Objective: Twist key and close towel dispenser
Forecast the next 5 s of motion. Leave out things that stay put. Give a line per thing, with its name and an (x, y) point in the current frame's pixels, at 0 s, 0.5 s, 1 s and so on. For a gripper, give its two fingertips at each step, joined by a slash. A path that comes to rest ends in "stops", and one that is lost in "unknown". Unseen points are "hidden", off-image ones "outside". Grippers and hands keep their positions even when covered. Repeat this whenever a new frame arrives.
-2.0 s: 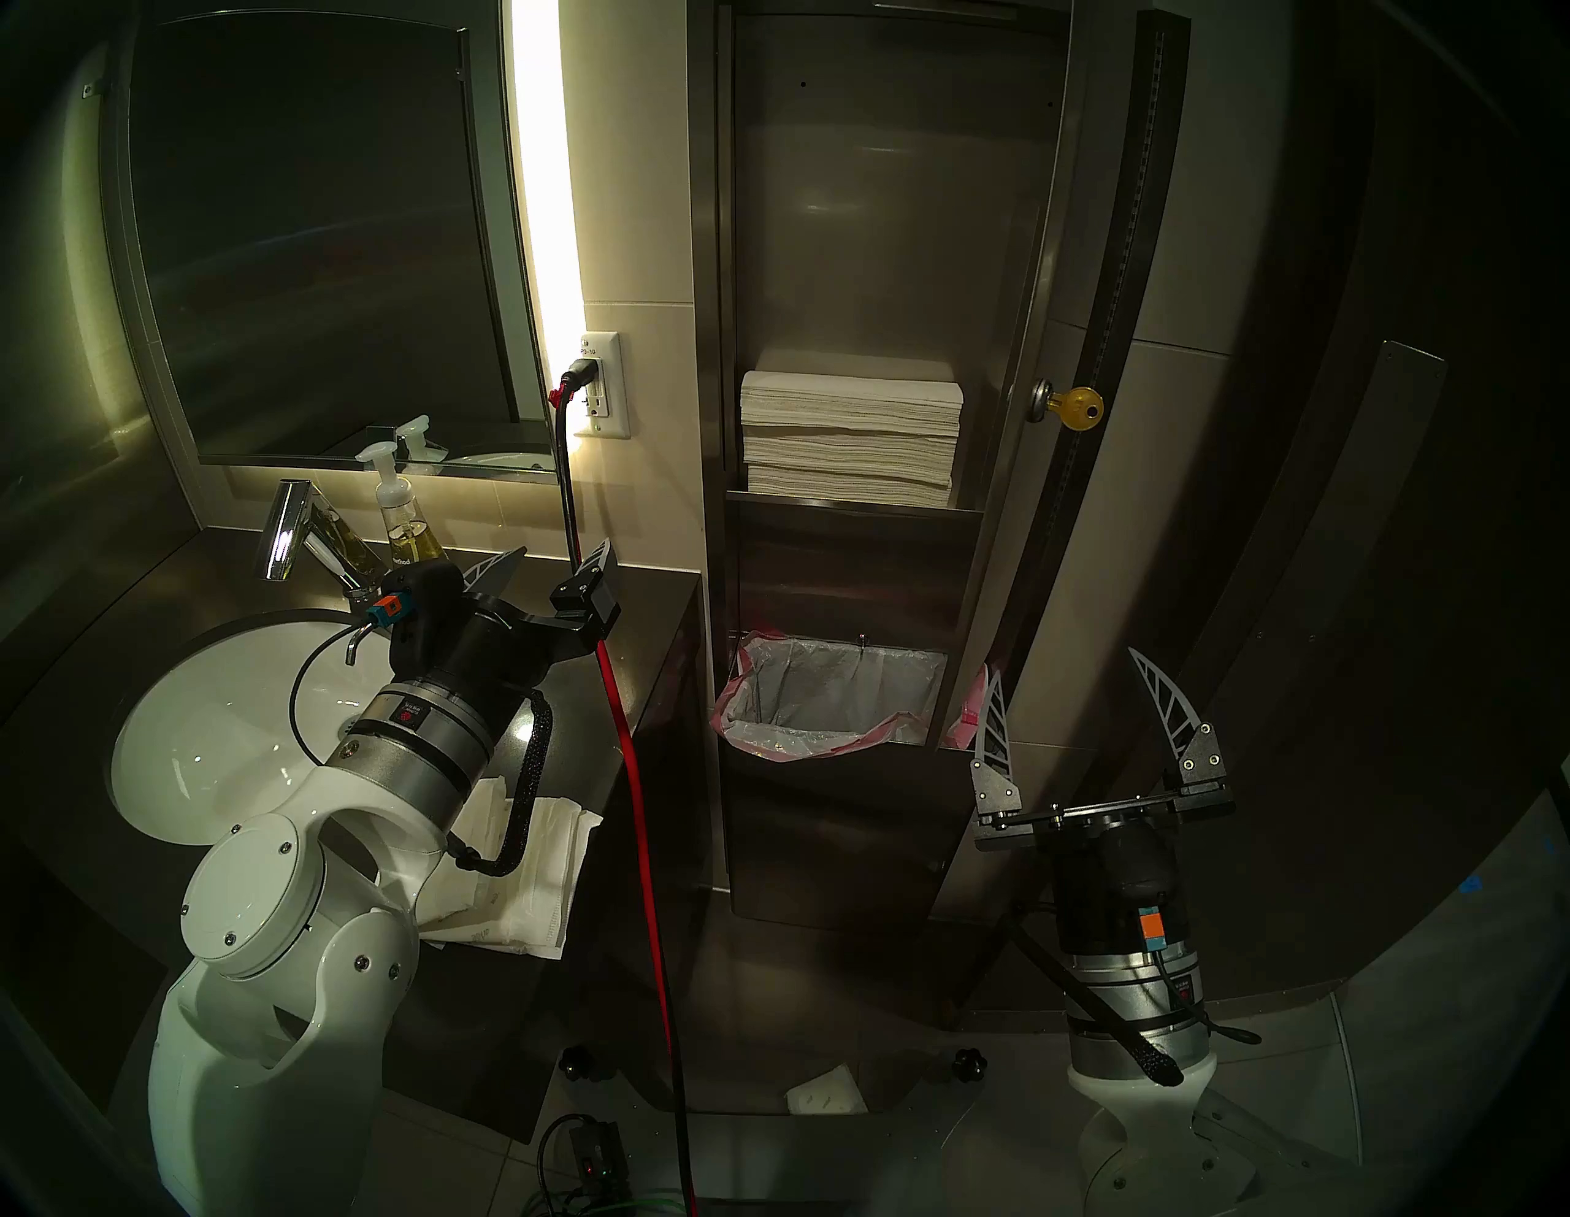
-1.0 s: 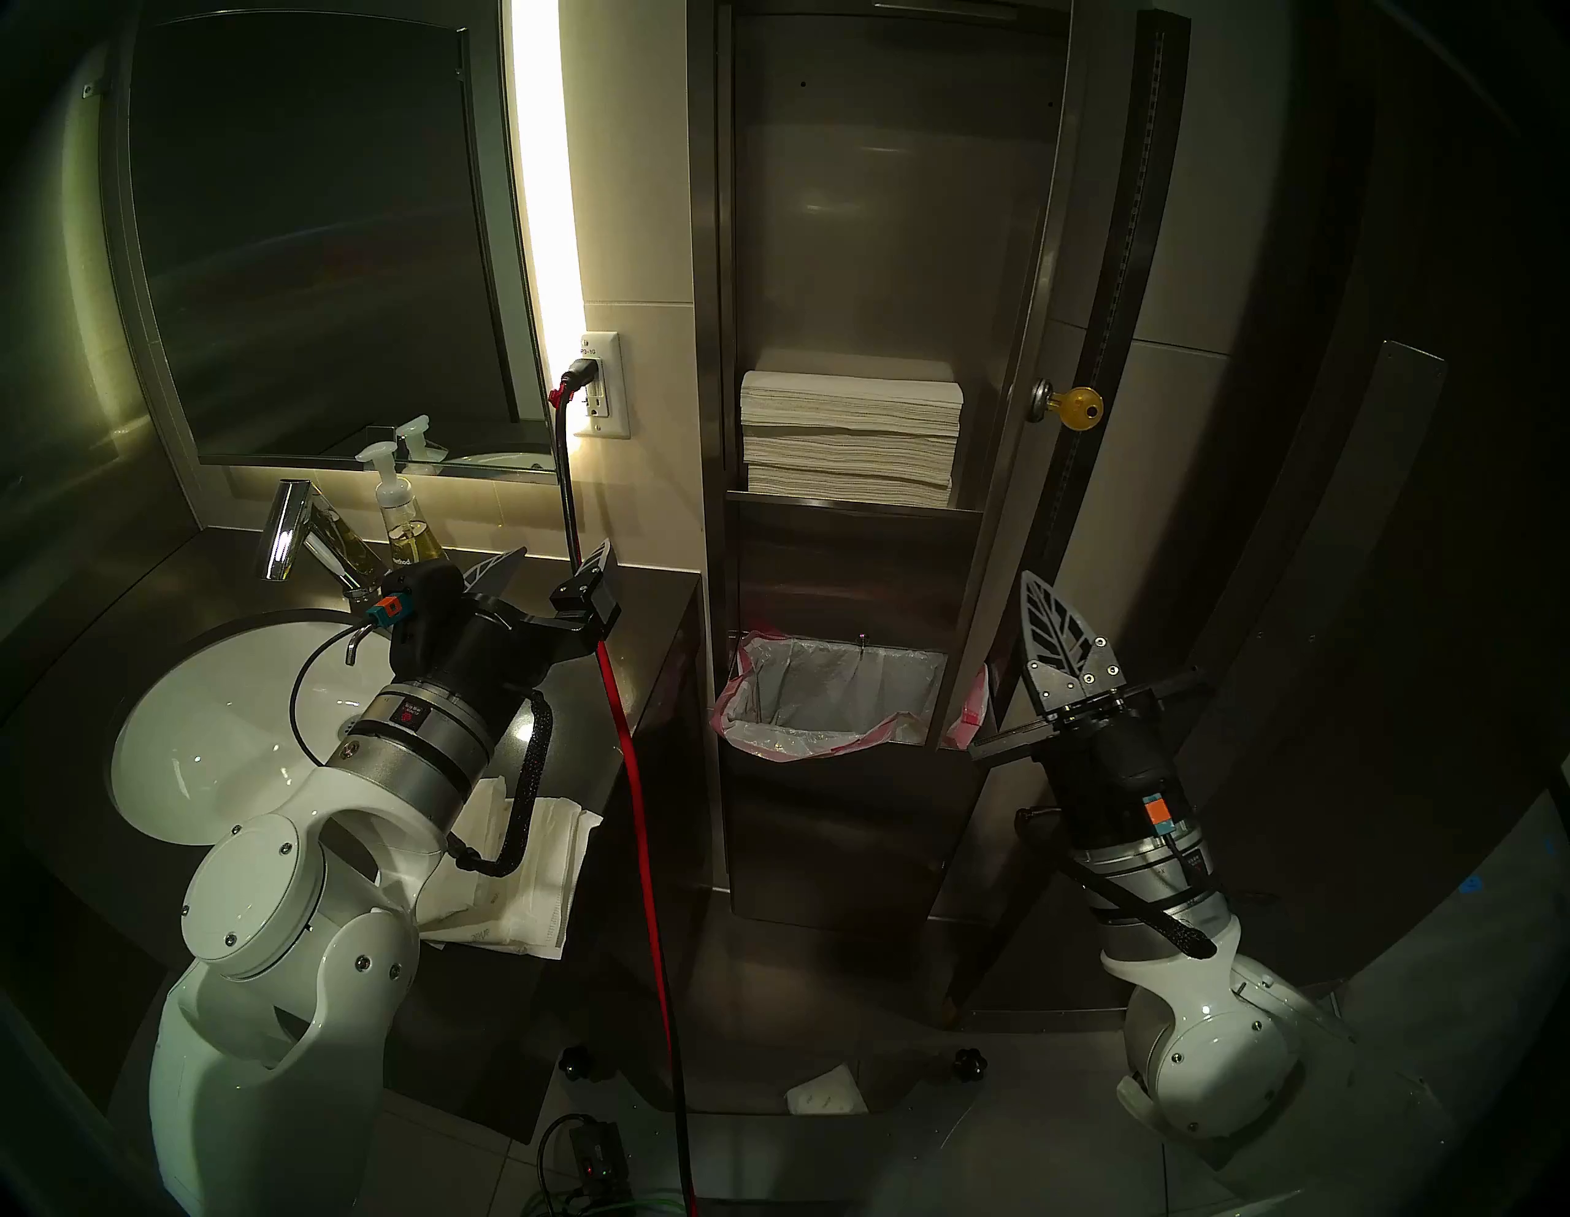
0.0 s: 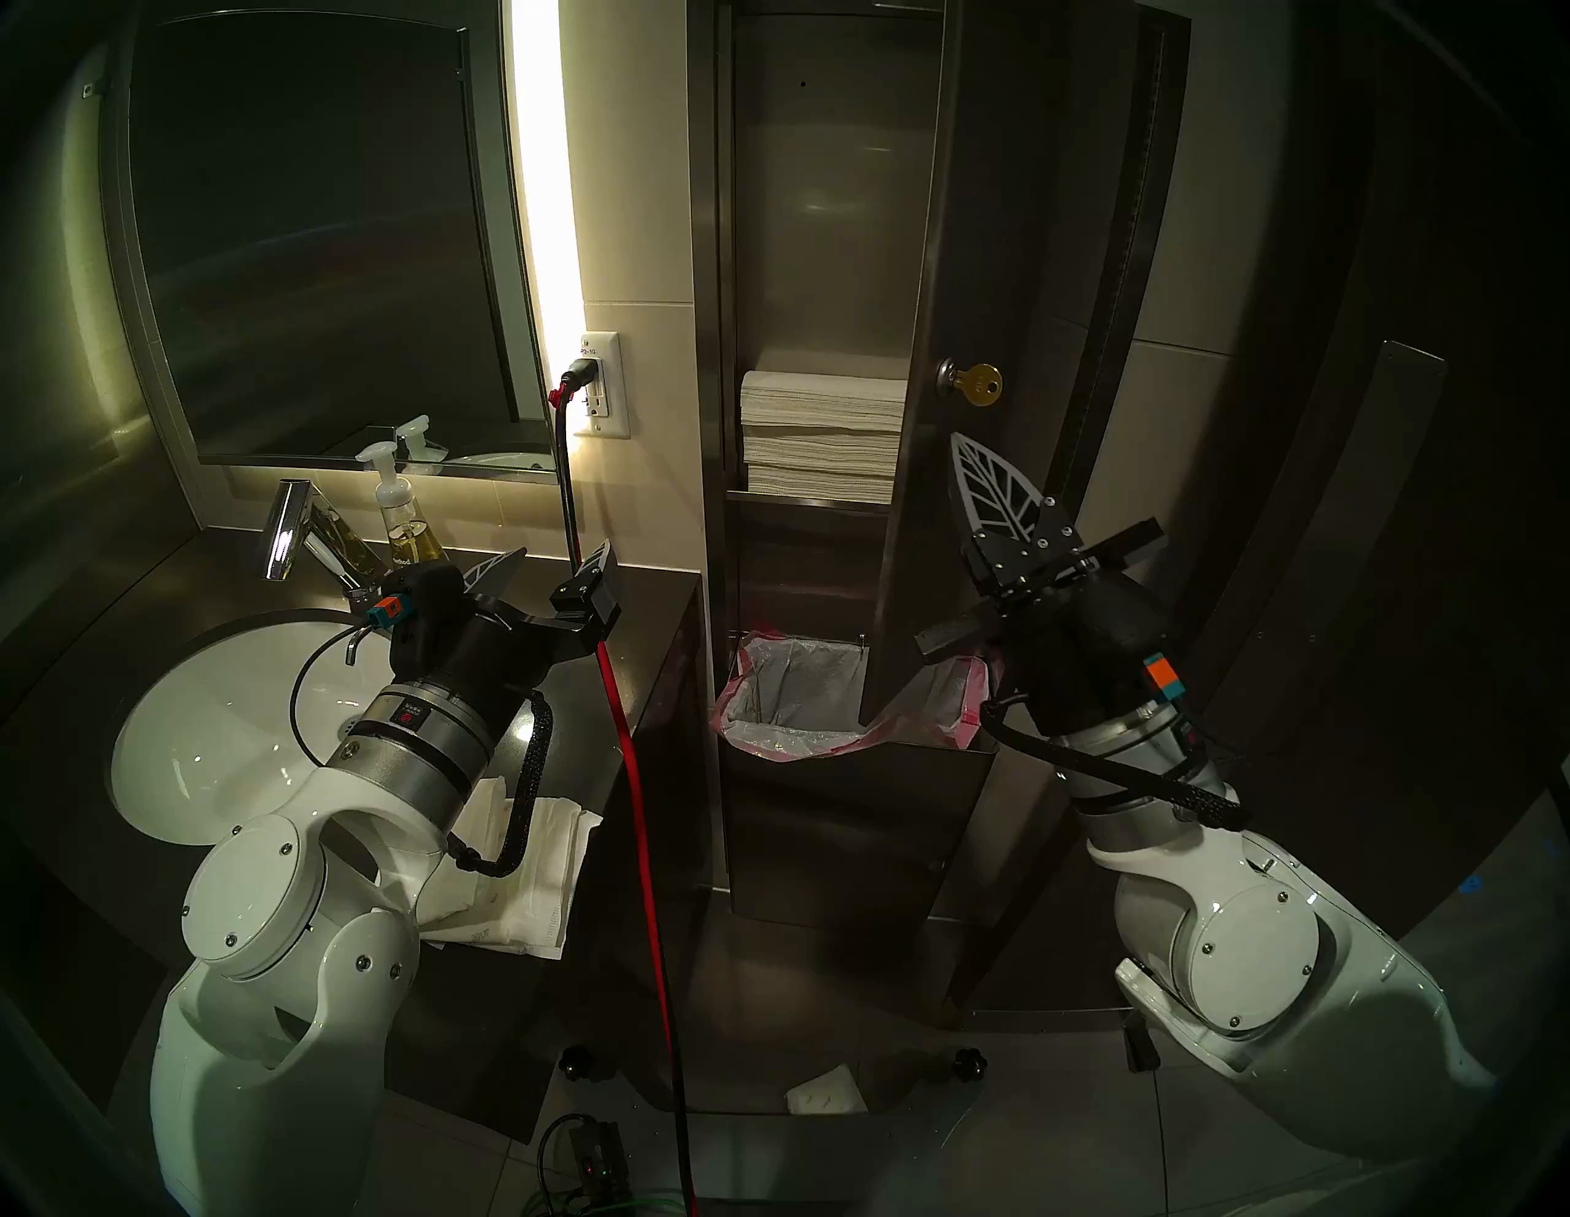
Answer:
stainless steel towel dispenser door: (1013, 351) (976, 339) (942, 326) (922, 317) stops
small brass key: (976, 383) (891, 361) (812, 336) (753, 312) (741, 297) (740, 289) stops
robot's right gripper: (991, 499)/(988, 501) (920, 465)/(917, 466) (874, 479)/(872, 480) (835, 481)/(833, 482) (833, 446)/(831, 446) (813, 446)/(811, 447) (811, 442)/(809, 443) (790, 396)/(787, 397) (848, 411)/(762, 434) (913, 483)/(824, 507) (965, 569)/(872, 595)

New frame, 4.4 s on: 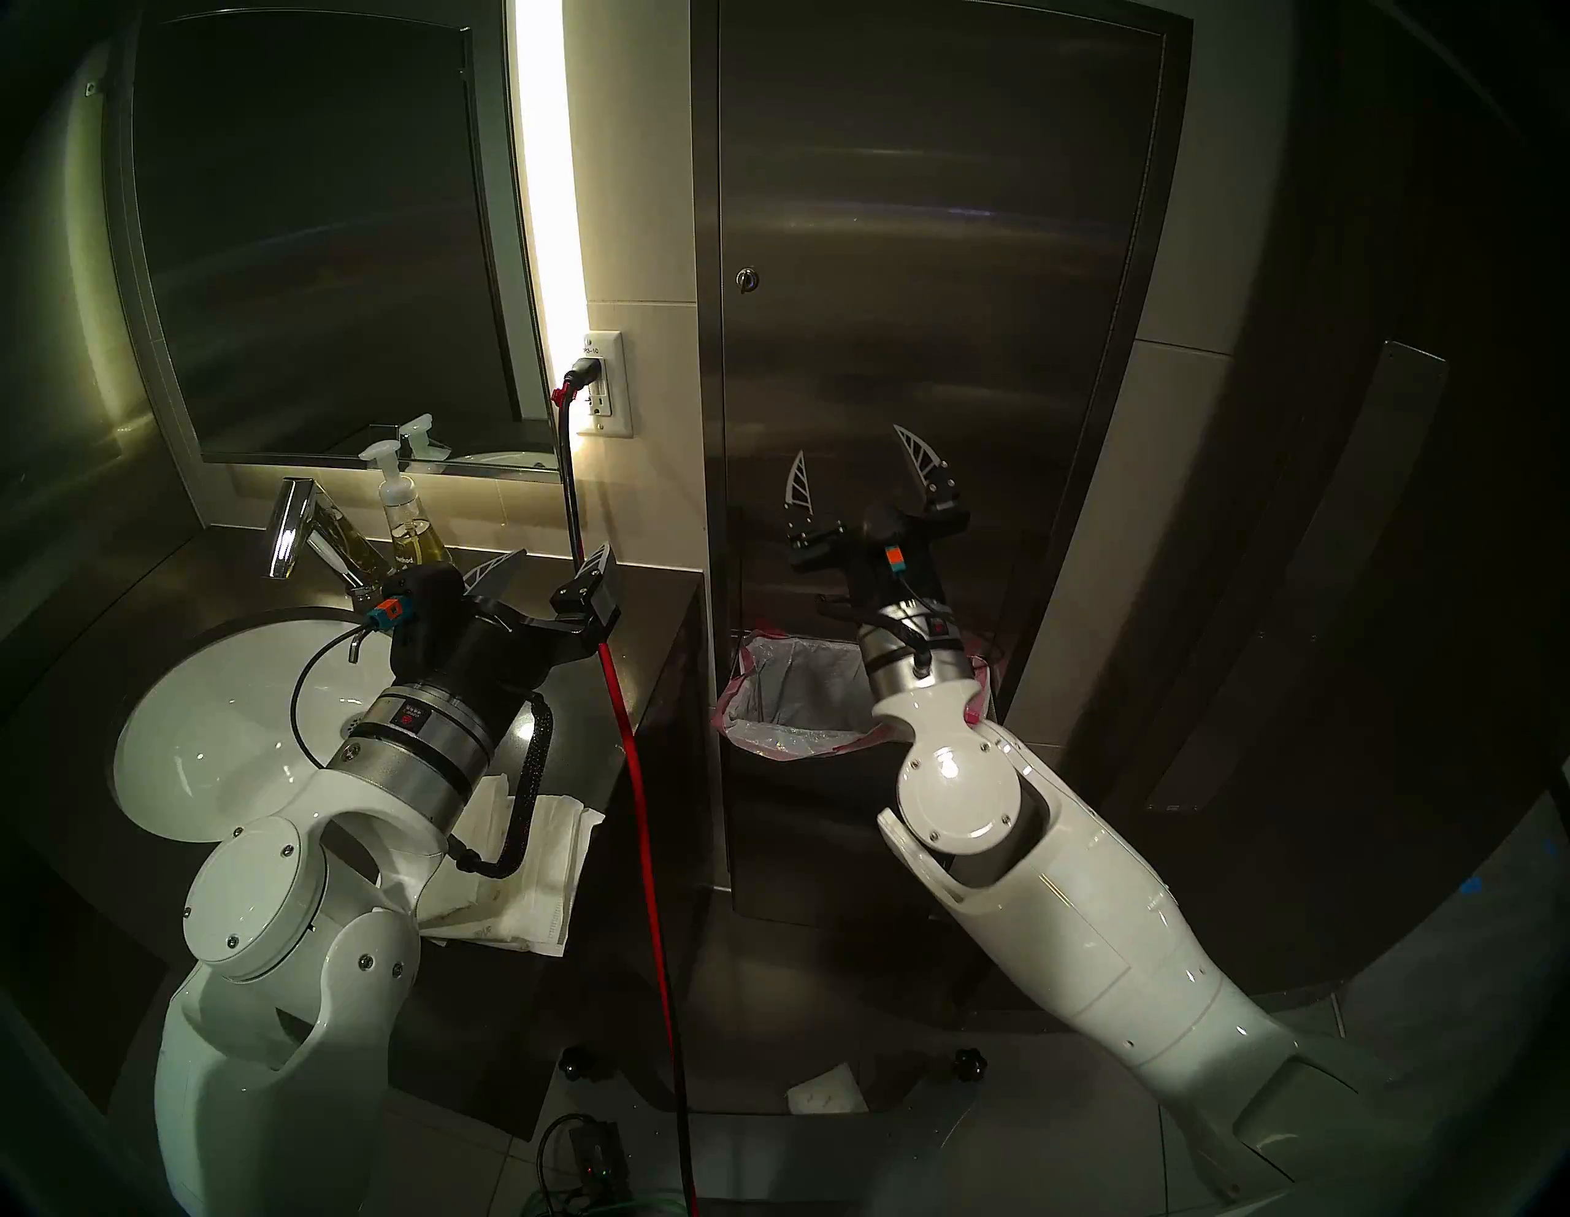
robot's left gripper: (500, 581)/(586, 576) (500, 581)/(586, 576) (500, 581)/(586, 575) (500, 581)/(586, 575) (500, 582)/(586, 576) (499, 581)/(585, 576) (520, 512)/(613, 537) (592, 472)/(682, 512) (608, 447)/(695, 479) (609, 425)/(695, 450) (621, 399)/(707, 419)
robot's right gripper: (905, 464)/(815, 487) (949, 553)/(857, 579) (1021, 617)/(923, 641) (1064, 689)/(954, 717) (1119, 729)/(1001, 761) (1127, 743)/(1009, 778) stops

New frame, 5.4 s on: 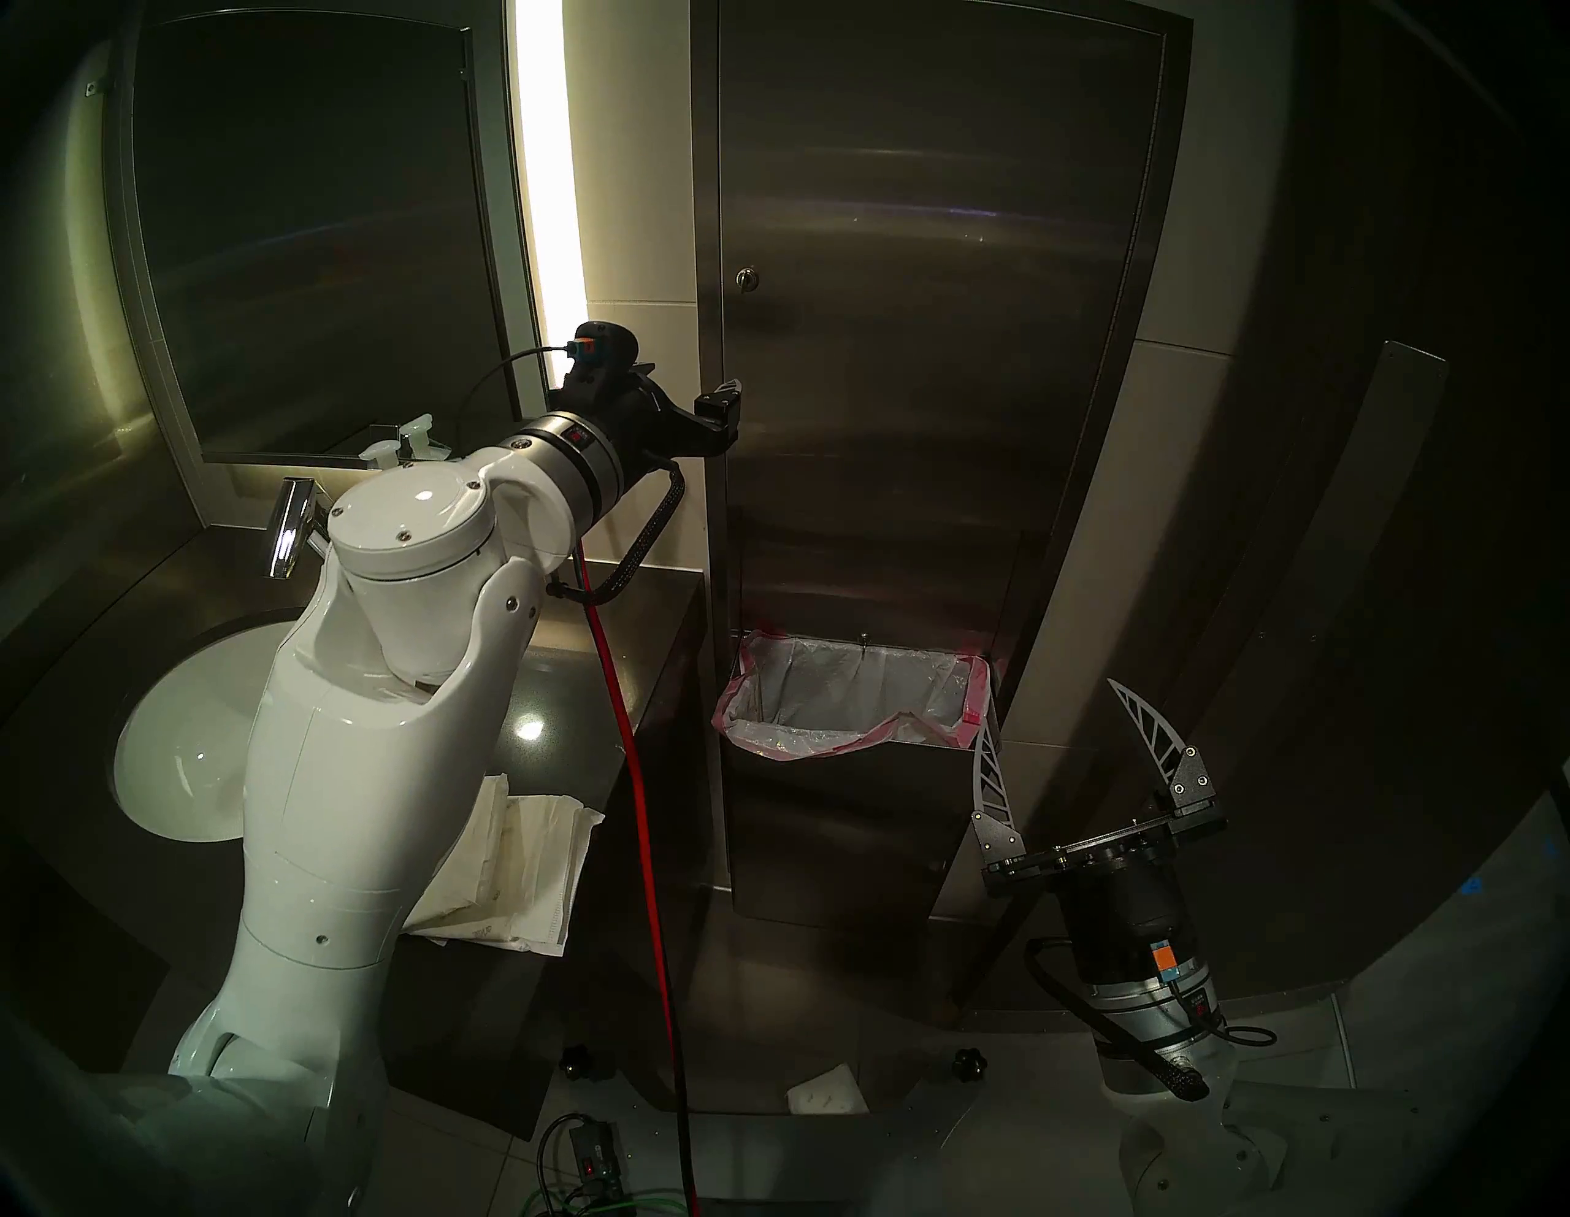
robot's left gripper: (630, 379)/(715, 398) (641, 362)/(723, 380) (649, 336)/(729, 353) (666, 309)/(748, 326) (685, 290)/(768, 308) (691, 286)/(775, 299) (697, 291)/(781, 297) (724, 299)/(807, 308) (705, 286)/(787, 295) (717, 273)/(800, 283) (711, 272)/(773, 279)

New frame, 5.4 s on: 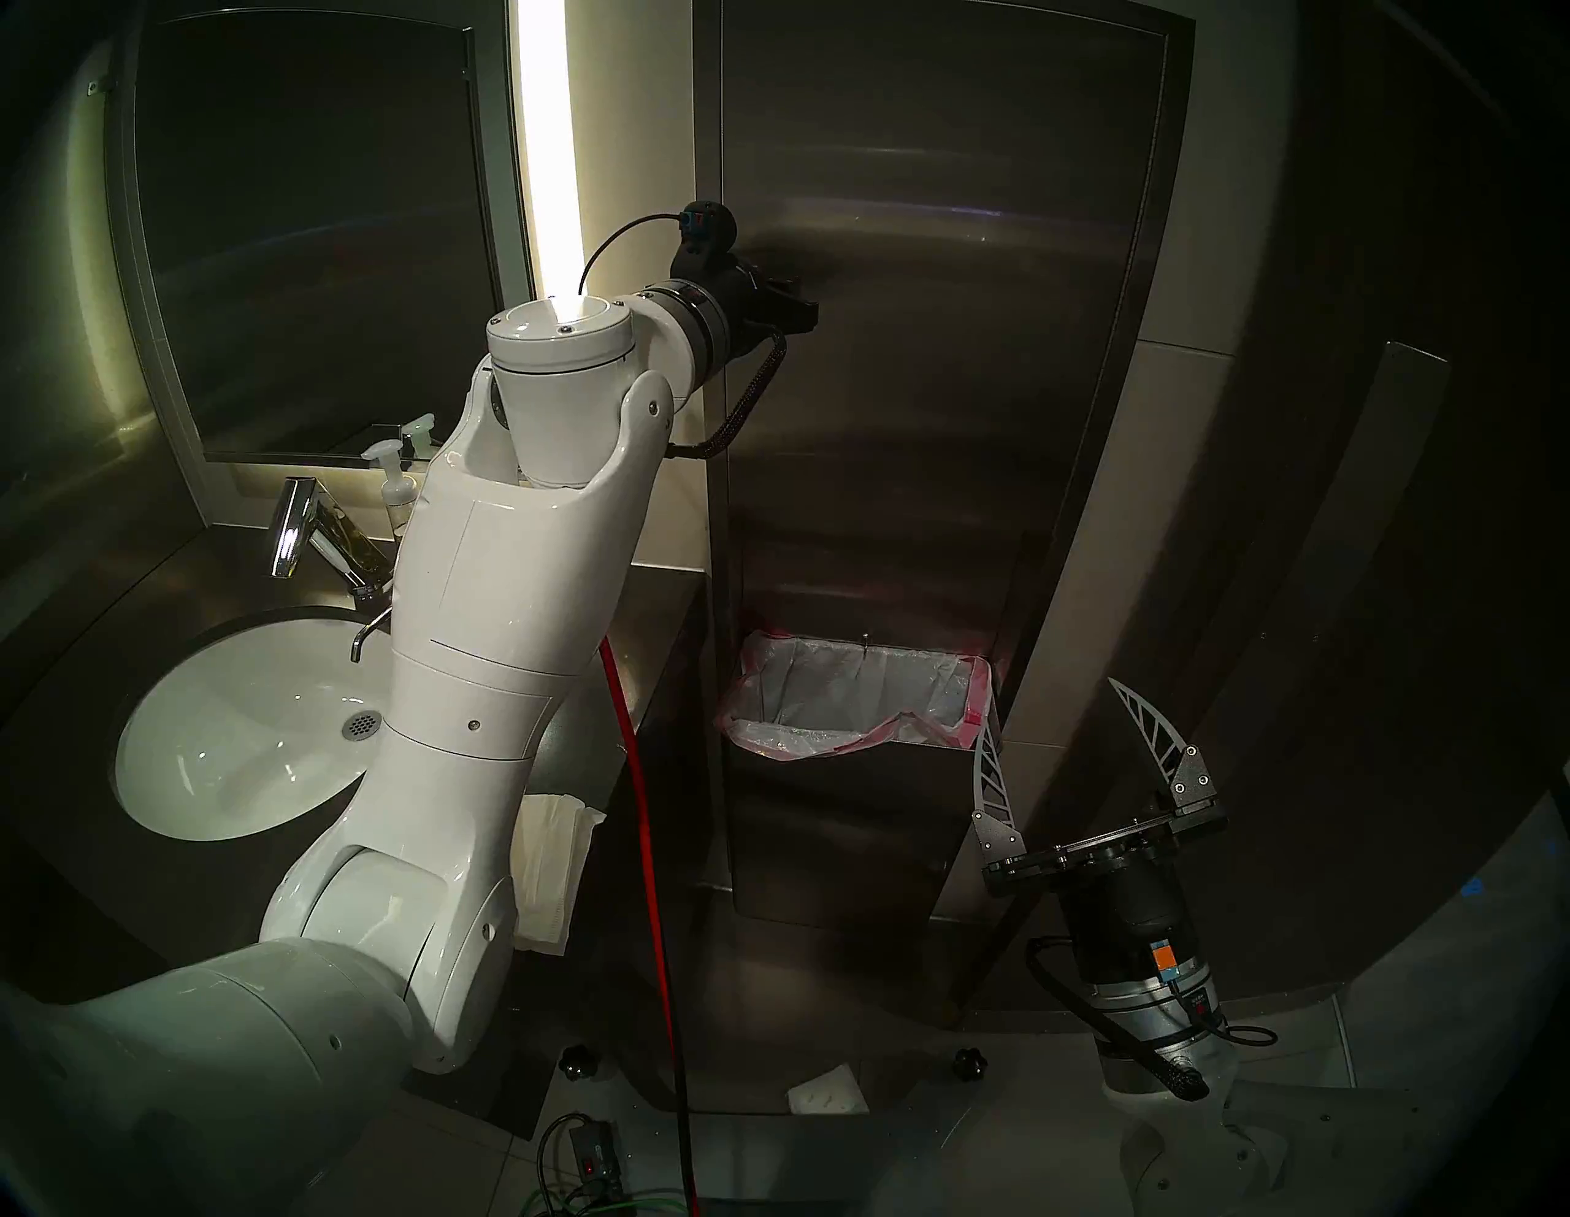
robot's left gripper: (738, 278)/(783, 284) (741, 281)/(743, 281) (733, 281)/(736, 280) (723, 281)/(725, 280) (678, 268)/(679, 266) (685, 225)/(698, 208) (718, 277)/(798, 249) (725, 343)/(811, 357) (722, 329)/(801, 365) (709, 303)/(789, 335) (713, 301)/(791, 326)

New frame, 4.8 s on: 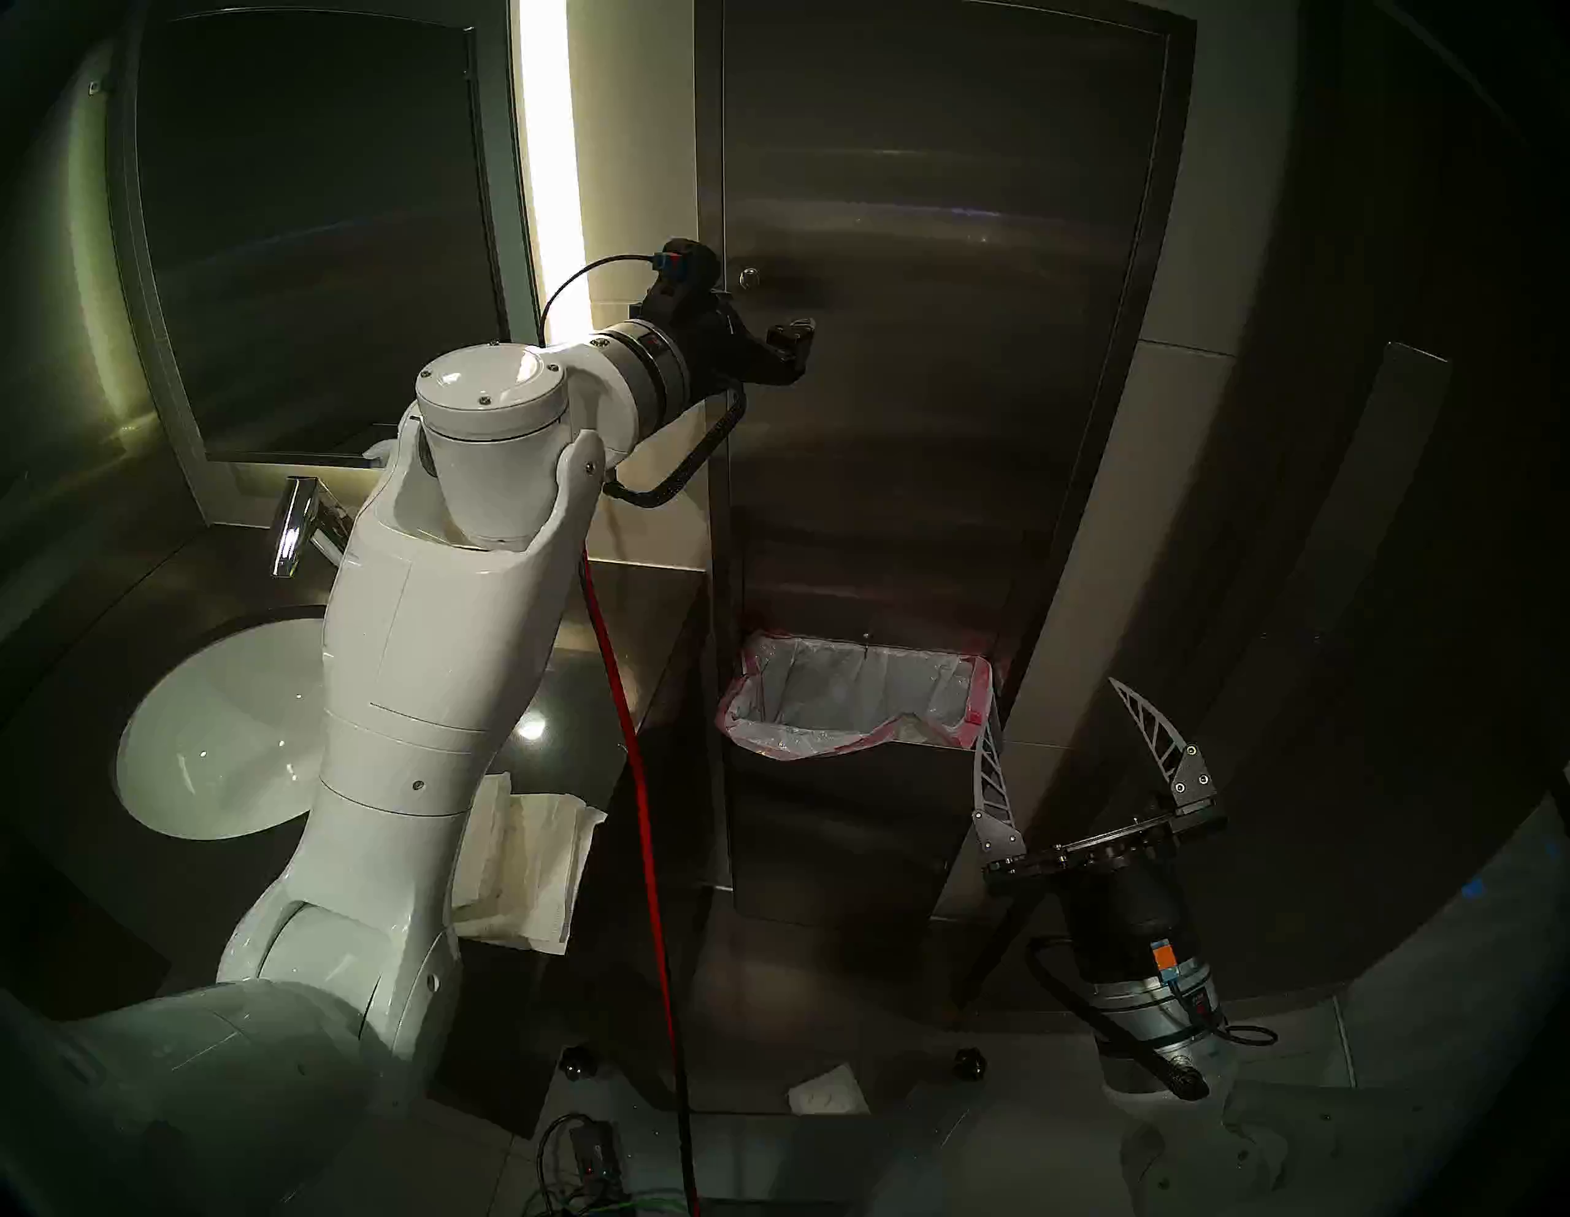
robot's left gripper: (709, 301)/(788, 328) (719, 297)/(796, 321) (726, 286)/(804, 310) (730, 288)/(808, 311) (710, 319)/(785, 338) (714, 306)/(788, 325) (722, 300)/(797, 318) (758, 304)/(775, 308) (730, 293)/(805, 317) (721, 304)/(796, 326) (704, 305)/(780, 325)

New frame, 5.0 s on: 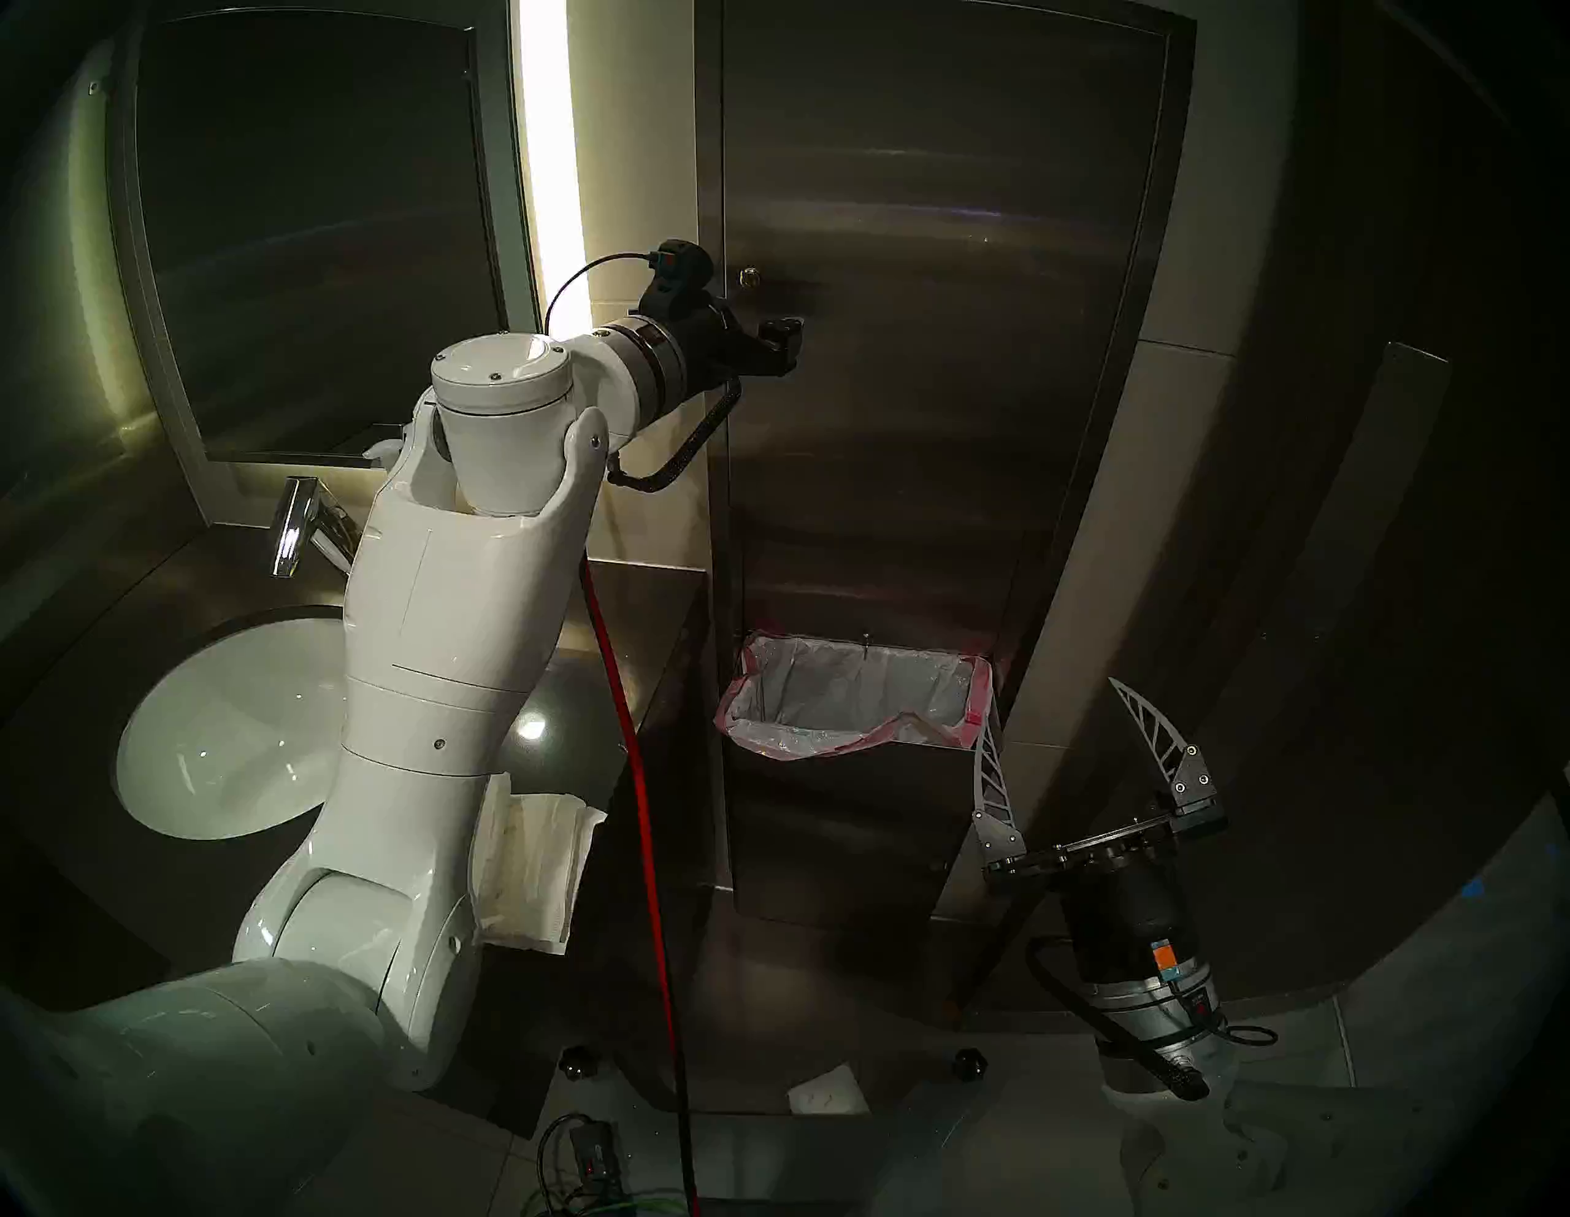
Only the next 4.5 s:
robot's left gripper: (704, 305)/(780, 325) (717, 297)/(792, 317) (742, 295)/(774, 303) (758, 293)/(770, 296) (776, 337)/(854, 362) (638, 405)/(716, 421) (606, 440)/(690, 455) (569, 506)/(653, 516) (510, 503)/(599, 508) (526, 505)/(614, 510)

